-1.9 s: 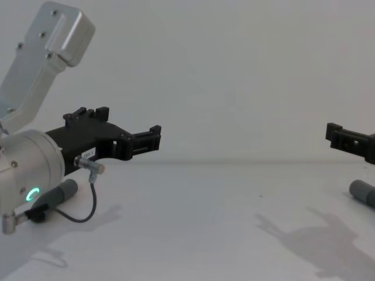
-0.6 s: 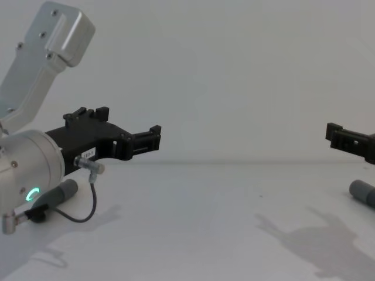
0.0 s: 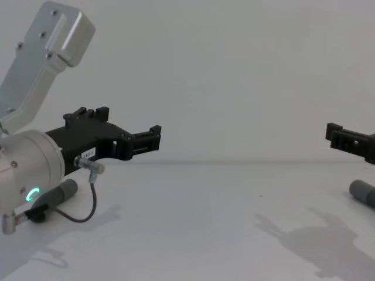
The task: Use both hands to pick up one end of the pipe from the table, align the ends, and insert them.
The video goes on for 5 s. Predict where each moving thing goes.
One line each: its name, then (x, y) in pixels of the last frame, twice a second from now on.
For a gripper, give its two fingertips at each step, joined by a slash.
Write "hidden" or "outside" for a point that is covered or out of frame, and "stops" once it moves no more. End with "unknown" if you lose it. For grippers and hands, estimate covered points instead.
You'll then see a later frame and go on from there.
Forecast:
robot's left gripper: (107, 112)/(156, 131) (108, 112)/(156, 131) (112, 114)/(159, 131) (114, 114)/(161, 130) stops
robot's right gripper: (328, 129)/outside (328, 129)/outside (342, 121)/outside (369, 112)/outside outside (371, 146)/outside (354, 151)/outside (343, 156)/outside (349, 164)/outside (352, 182)/outside (354, 195)/outside

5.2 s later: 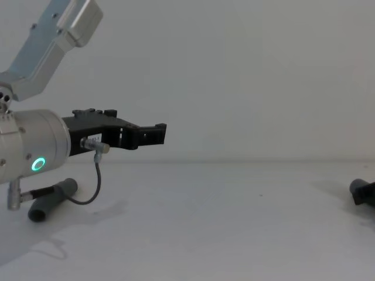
robot's left gripper: (115, 114)/(162, 130) (115, 114)/(162, 130) (115, 114)/(162, 130) (115, 114)/(162, 130) (115, 114)/(162, 130) (115, 108)/(162, 123) (87, 98)/(135, 113) (43, 125)/(92, 138) (24, 150)/(72, 160) (25, 171)/(71, 179) (32, 180)/(75, 190)
robot's right gripper: (355, 198)/outside (357, 201)/outside (362, 202)/outside (373, 202)/outside stops

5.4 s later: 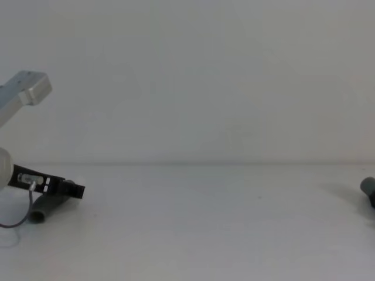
gray hose with white connector: (54, 199) (53, 200) (51, 201) (50, 203) (49, 203) (49, 203) (48, 204) (47, 204) (47, 205) (48, 204) (52, 193)
robot's left gripper: (36, 183)/(78, 192) (37, 192)/(80, 200) (36, 197)/(79, 205) (37, 201)/(77, 209) (38, 203)/(75, 210) (39, 204)/(73, 211) (41, 205)/(71, 211) (43, 206)/(69, 211) (45, 207)/(66, 211) (46, 206)/(64, 210) (46, 200)/(61, 204)

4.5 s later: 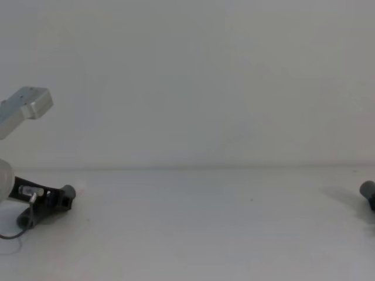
gray hose with white connector: (48, 204) (52, 193) (56, 182) (68, 170) (86, 159) (95, 154) (107, 144) (120, 134) (134, 127) (148, 119) (157, 114)
gray corrugated hose: (374, 196) (374, 194) (374, 193) (372, 188) (369, 181) (364, 152) (361, 130) (356, 127) (351, 131) (339, 125) (324, 115)
robot's left gripper: (46, 206)/(64, 210) (46, 200)/(61, 204) (51, 181)/(66, 185) (71, 160)/(84, 164) (92, 152)/(103, 157) (102, 149)/(111, 157) (116, 139)/(123, 150) (130, 128)/(136, 139) (144, 121)/(149, 134) (159, 113)/(163, 127) (170, 106)/(172, 123)
robot's right gripper: (373, 203)/outside (373, 203)/outside (374, 201)/outside (373, 203)/outside (361, 193)/(372, 190) (351, 155)/(360, 149) (345, 134)/(352, 125) (342, 131)/(346, 120) (333, 139)/(334, 127) (317, 134)/(317, 120) (298, 125)/(297, 111)

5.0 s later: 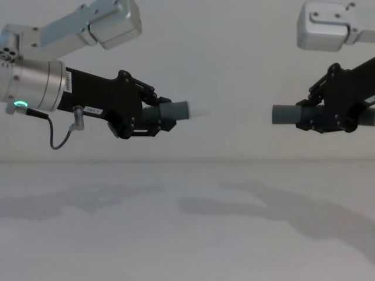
gray hose with white connector: (157, 114) (159, 111) (161, 111) (161, 116) (161, 122) (165, 124) (167, 122) (167, 120) stops
gray corrugated hose: (324, 115) (317, 118) (315, 120) (313, 118) (307, 116) (303, 120) (311, 124) (319, 119) (321, 116) (312, 105) (308, 100)
robot's left gripper: (170, 106)/(172, 123) (172, 100)/(175, 118) (174, 100)/(177, 119) (173, 108)/(176, 124) (175, 117)/(177, 130) (179, 122)/(181, 132) (183, 121)/(184, 129) (184, 120)/(184, 127) stops
robot's right gripper: (298, 125)/(297, 111) (289, 130)/(287, 115) (287, 131)/(285, 116) (286, 129)/(284, 115) (277, 126)/(276, 111) (272, 132)/(271, 117) (284, 137)/(281, 122) (296, 130)/(292, 116) (296, 133)/(291, 118) (283, 120)/(279, 106) (278, 114)/(273, 100)

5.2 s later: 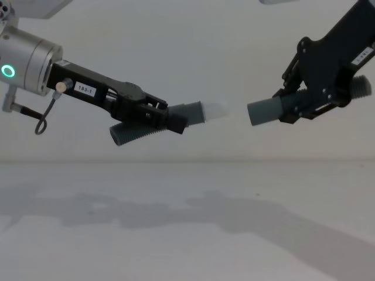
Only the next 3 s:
gray corrugated hose: (309, 101) (308, 96) (298, 85) (288, 85) (286, 87) (283, 89) (282, 92)
robot's right gripper: (281, 118)/(276, 104) (282, 116)/(275, 102) (268, 104)/(262, 90) (259, 107)/(253, 93) (255, 111)/(249, 97) (253, 111)/(247, 97) (252, 112)/(247, 98)

